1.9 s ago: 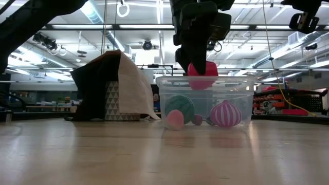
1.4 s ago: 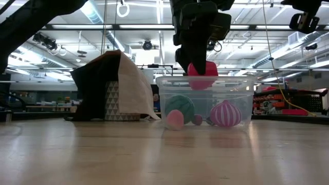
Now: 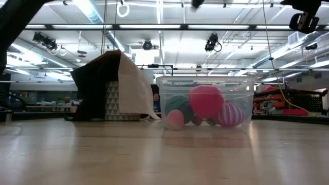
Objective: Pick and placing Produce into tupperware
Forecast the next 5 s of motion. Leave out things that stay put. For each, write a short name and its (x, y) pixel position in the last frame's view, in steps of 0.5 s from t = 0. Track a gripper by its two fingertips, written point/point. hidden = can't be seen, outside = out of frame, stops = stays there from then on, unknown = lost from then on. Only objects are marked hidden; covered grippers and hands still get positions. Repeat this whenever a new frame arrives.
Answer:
robot's right gripper: (282, 1)/(281, 5) (281, 2)/(280, 6) outside outside outside outside outside outside stops

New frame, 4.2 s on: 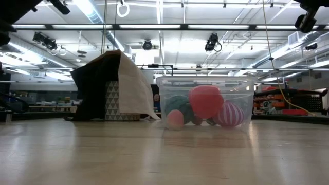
robot's left gripper: outside outside (88, 8)/(88, 8) (86, 45)/(86, 45) (86, 36)/(86, 36) (83, 21)/(83, 21) (83, 42)/(83, 42) (83, 45)/(82, 43) (83, 39)/(82, 38) stops

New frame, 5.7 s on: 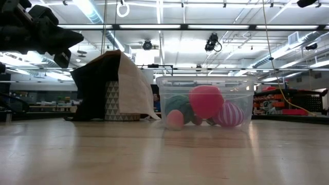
robot's right gripper: outside outside outside outside (274, 18)/(274, 18) (263, 47)/(263, 47) (264, 44)/(264, 44) (266, 40)/(265, 40) (266, 45)/(265, 45) stops

